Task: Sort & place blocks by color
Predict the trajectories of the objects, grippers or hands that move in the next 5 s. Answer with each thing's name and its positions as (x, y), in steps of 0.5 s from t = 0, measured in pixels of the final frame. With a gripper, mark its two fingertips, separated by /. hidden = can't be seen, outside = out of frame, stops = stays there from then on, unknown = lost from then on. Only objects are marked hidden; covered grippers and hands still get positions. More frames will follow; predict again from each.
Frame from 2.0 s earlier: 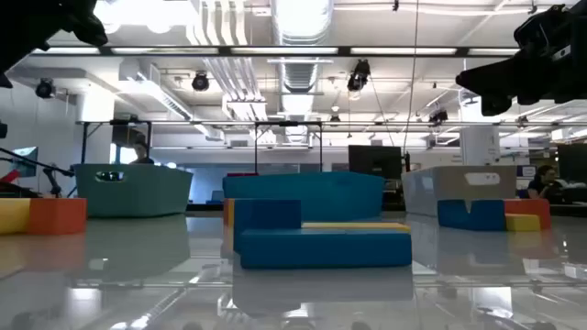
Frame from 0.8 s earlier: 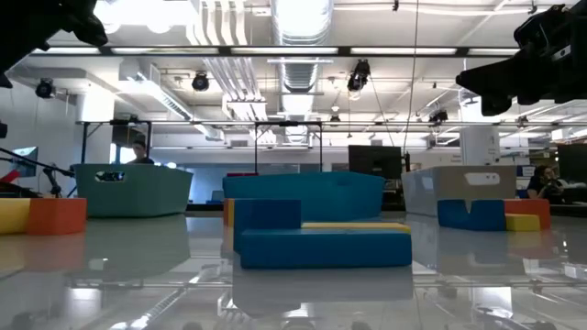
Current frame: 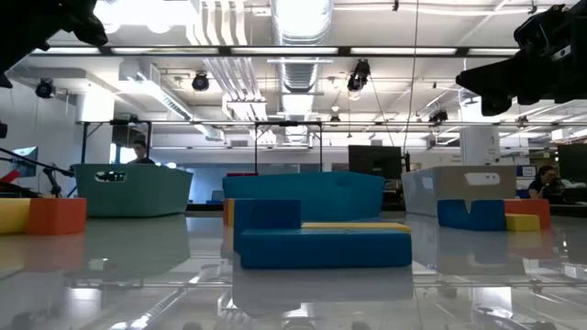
robot's left gripper: outside outside outside outside outside outside outside outside (158, 8)/(158, 8) stops
robot's right gripper: (460, 98)/(457, 100) (460, 98)/(457, 100) (460, 101)/(458, 106) (458, 102)/(456, 107) (447, 93)/(447, 98) (445, 76)/(444, 81) (429, 60)/(429, 65) (406, 80)/(408, 83) (419, 111)/(423, 113) (456, 140)/(461, 141) (460, 174)/(480, 173)

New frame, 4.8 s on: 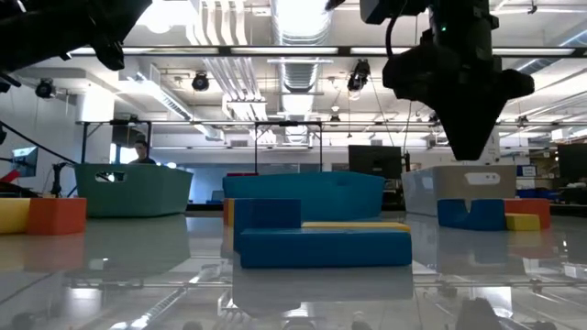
blue arch block: (471, 214) (471, 214) (470, 214) (468, 214) (467, 214) (466, 214) (454, 205) (394, 156) (331, 122) (321, 138) hidden
robot's right gripper: (464, 164)/(474, 164) (451, 198)/(479, 192) (424, 208)/(454, 202) (413, 192)/(440, 191) (425, 196)/(451, 192) (426, 221)/(450, 218) (428, 223)/(442, 222) (358, 155)/(370, 160) (309, 115)/(318, 120) (308, 153)/(317, 155) (305, 195)/(318, 194)

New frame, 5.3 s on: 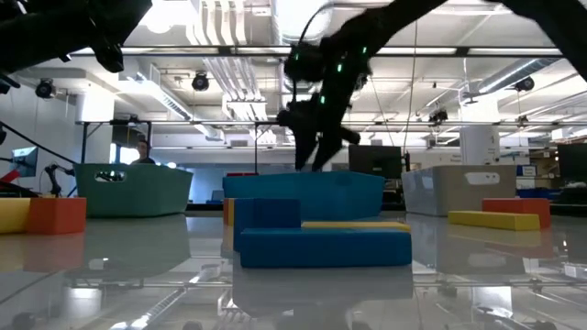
red cube block: (57, 215) (57, 215) (57, 215) (57, 215) (57, 215) (60, 211) (66, 205) (71, 198) (100, 180) (144, 155) hidden
robot's left gripper: (156, 8)/(156, 8) (175, 29)/(175, 29) (219, 33)/(219, 33) (158, 103)/(158, 103) (73, 174)/(70, 173) (76, 195)/(28, 189) (87, 221)/(29, 221) (75, 223)/(45, 223) (156, 136)/(142, 133) (157, 145)/(157, 145) (151, 183)/(153, 185)
robot's right gripper: (299, 163)/(313, 165) (308, 100)/(317, 107) (335, 75)/(337, 86) (349, 83)/(349, 93) (350, 87)/(351, 97) (350, 87)/(351, 97) (351, 88)/(352, 99) (351, 88)/(352, 99) (352, 87)/(352, 98) (354, 92)/(355, 103) (354, 93)/(355, 104)

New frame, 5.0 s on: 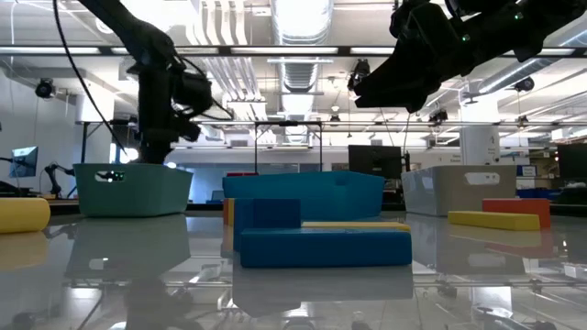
robot's left gripper: (151, 183)/(153, 185) (150, 191)/(152, 194) (151, 189)/(153, 194) (165, 143)/(171, 145) (216, 78)/(221, 69) (222, 73)/(227, 62) stops
robot's right gripper: (354, 93)/(355, 104) (354, 93)/(355, 104) (354, 93)/(355, 104) (355, 96)/(359, 111) (388, 122)/(398, 138) (450, 173)/(471, 181) (451, 207)/(471, 203) (470, 226)/(489, 218) (458, 218)/(469, 216) (405, 131)/(415, 133) (426, 155)/(436, 155)

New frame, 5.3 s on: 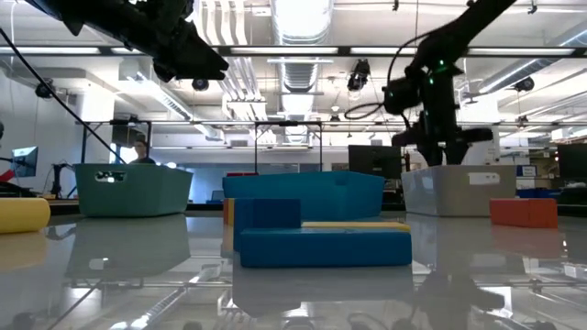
yellow cylinder block: (18, 215) (18, 215) (18, 215) (18, 215) (18, 215) (18, 215) (18, 214) (16, 211) (44, 184) (151, 82) (252, 7)
robot's left gripper: (222, 74)/(226, 66) (223, 73)/(227, 65) (223, 76)/(227, 66) (228, 105)/(232, 92) (111, 158)/(122, 147) (9, 201)/(13, 205) (30, 213)/(35, 213) (28, 233)/(29, 235) (74, 198)/(71, 194) (200, 75)/(196, 64) outside
robot's right gripper: (439, 183)/(449, 182) (441, 201)/(459, 199) (437, 159)/(455, 159) (426, 89)/(441, 93) (406, 65)/(418, 69) (399, 77)/(412, 78) (399, 75)/(413, 77) (399, 75)/(413, 78) (398, 75)/(411, 78) (361, 59)/(367, 71) outside/(341, 9)

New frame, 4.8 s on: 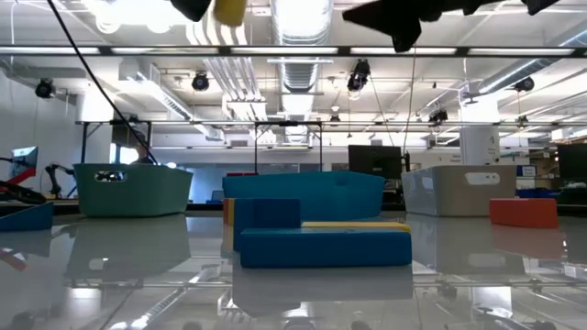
yellow cylinder block: (230, 6) (286, 7) (332, 5) (350, 6) (350, 18) (364, 49) (415, 132) (437, 166) hidden hidden hidden
robot's left gripper: outside outside outside outside outside outside outside outside outside (297, 50)/(300, 29) (233, 149)/(240, 140)
robot's right gripper: outside/(342, 14) outside/(340, 3) outside/(340, 4) outside/(340, 3) outside/(341, 2) (358, 74)/(359, 81) (422, 129)/(424, 128) (447, 179)/(444, 176) (445, 195)/(440, 189) (440, 164)/(440, 159) (423, 114)/(428, 116)

